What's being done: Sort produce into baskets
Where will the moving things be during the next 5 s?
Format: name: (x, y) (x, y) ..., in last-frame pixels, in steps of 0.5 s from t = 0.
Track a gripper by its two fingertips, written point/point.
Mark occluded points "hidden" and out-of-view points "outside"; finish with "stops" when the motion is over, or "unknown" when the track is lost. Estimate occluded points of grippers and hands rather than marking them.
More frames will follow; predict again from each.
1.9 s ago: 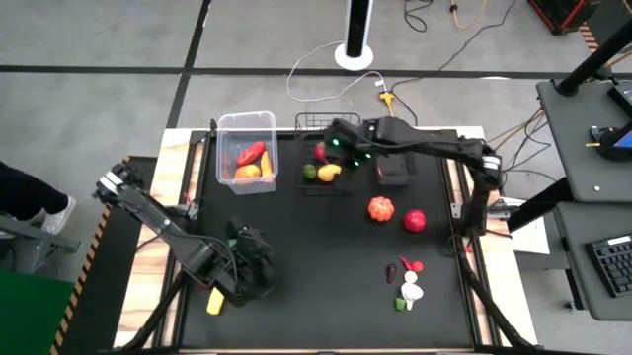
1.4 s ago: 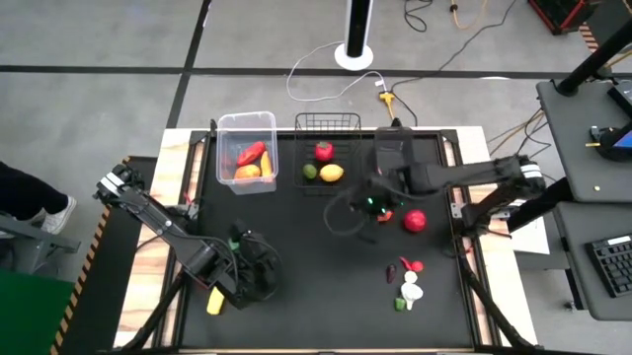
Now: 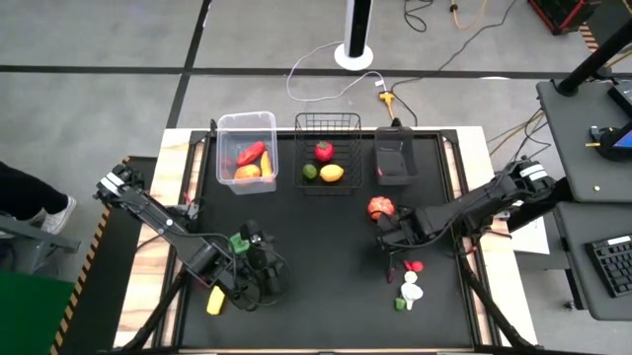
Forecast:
orange pumpkin: (380, 209) (380, 208) (379, 207) (378, 206) (366, 218) (347, 237) (328, 256) (323, 267) (319, 273) (318, 271) (311, 258)
left gripper: (265, 250)/(262, 286) (266, 248)/(263, 285) (267, 248)/(264, 284) (267, 248)/(264, 284) (277, 251)/(273, 284) (293, 258)/(289, 285) (310, 264)/(305, 285) (307, 260)/(304, 281) (307, 250)/(306, 277) (308, 255)/(307, 280) (304, 244)/(304, 269)
right gripper: (375, 222)/(386, 201) (374, 219)/(386, 200) (373, 216)/(385, 199) (373, 216)/(384, 199) (365, 228)/(372, 211) (351, 248)/(354, 230) (337, 268)/(336, 249) (333, 278)/(332, 260) (331, 284)/(329, 264) (331, 283)/(329, 263) (332, 280)/(328, 257)

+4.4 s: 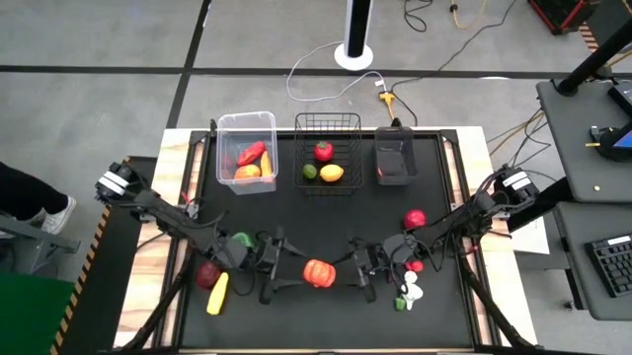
orange pumpkin: (319, 273) (313, 261) (306, 248) (300, 236) (269, 180) (248, 142) (249, 139) (256, 144) stops
left gripper: (309, 257)/(307, 282) (305, 247)/(304, 271) (301, 236)/(301, 260) (296, 225)/(298, 248) (267, 170)/(272, 192) (248, 133)/(255, 154) (252, 131)/(251, 151) (263, 138)/(250, 155) (266, 140)/(251, 156) stops
right gripper: (331, 284)/(329, 264) (332, 281)/(329, 258) (333, 278)/(328, 252) (334, 275)/(328, 247) (333, 261)/(327, 235) (333, 252)/(327, 227) stops

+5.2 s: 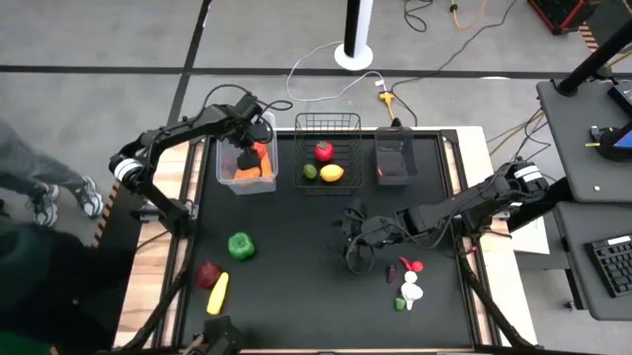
left gripper: (266, 144)/(248, 158) (268, 141)/(244, 154) (265, 135)/(238, 146) (255, 156)/(240, 178) (246, 177)/(242, 209) (246, 200)/(244, 237) (247, 218)/(244, 255) (248, 226)/(244, 262) stops
right gripper: (334, 249)/(329, 225) (334, 249)/(329, 225) (334, 249)/(329, 225) (340, 247)/(337, 222) (345, 244)/(344, 218) (362, 251)/(360, 226) (387, 270)/(382, 246) (398, 279)/(392, 256) (397, 279)/(389, 259) (398, 275)/(384, 266) (397, 275)/(385, 268)

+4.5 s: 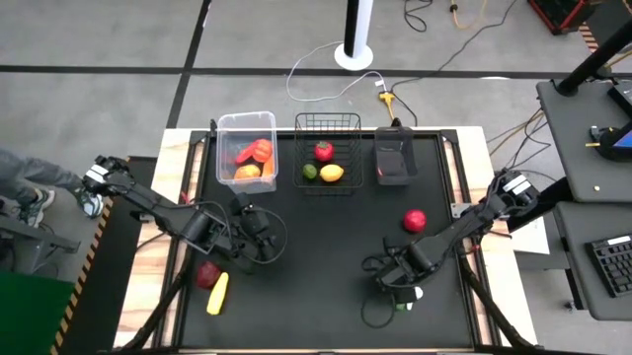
right gripper: (398, 275)/(384, 266) (397, 275)/(385, 268) (395, 274)/(387, 270) (394, 274)/(386, 271) (374, 263)/(366, 259) (364, 192)/(361, 185) (384, 149)/(380, 142) (394, 153)/(388, 147) (397, 161)/(391, 155) (397, 166)/(390, 156) (395, 168)/(386, 153)

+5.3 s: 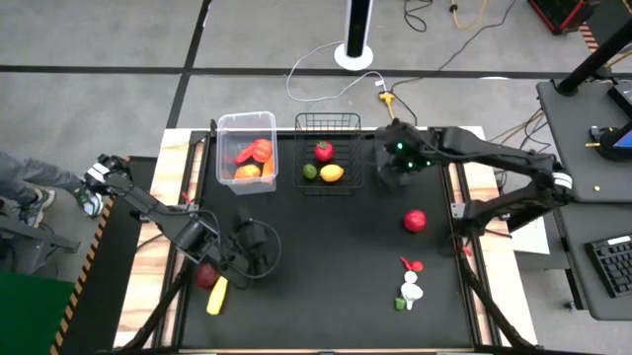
green bell pepper: hidden (241, 246) (241, 246) (242, 245) (242, 245) (242, 244) (247, 243) (253, 220) (250, 178) (245, 154) (245, 156)
left gripper: (247, 233)/(244, 269) (244, 233)/(241, 268) (244, 232)/(240, 265) (244, 231)/(240, 262) (244, 232)/(240, 259) (245, 232)/(241, 256) (250, 232)/(246, 255) (254, 209)/(253, 233) (250, 167)/(251, 190) (251, 146)/(240, 163) (256, 151)/(235, 161)
right gripper: (390, 175)/(383, 158) (385, 192)/(382, 174) (385, 197)/(382, 178) (385, 200)/(381, 181) stops

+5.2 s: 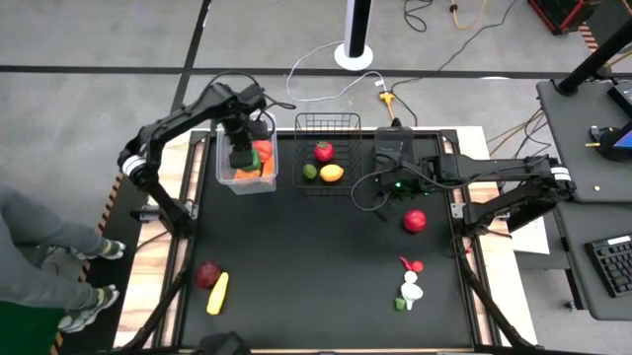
green bell pepper: (246, 159) (243, 163) (260, 167) stops
left gripper: (257, 155)/(235, 163) (257, 155)/(230, 165) (260, 153)/(230, 163) (257, 143)/(232, 158) (250, 168)/(235, 193) (242, 202)/(238, 238) (249, 225)/(246, 263) (251, 232)/(248, 269) stops
right gripper: (384, 202)/(380, 183) (384, 202)/(380, 183) (384, 202)/(380, 183) (384, 202)/(380, 183) (383, 213)/(379, 192) (382, 227)/(378, 203) (392, 235)/(387, 208) (405, 235)/(400, 208) (411, 233)/(407, 208) (413, 232)/(410, 209) (414, 232)/(412, 210)

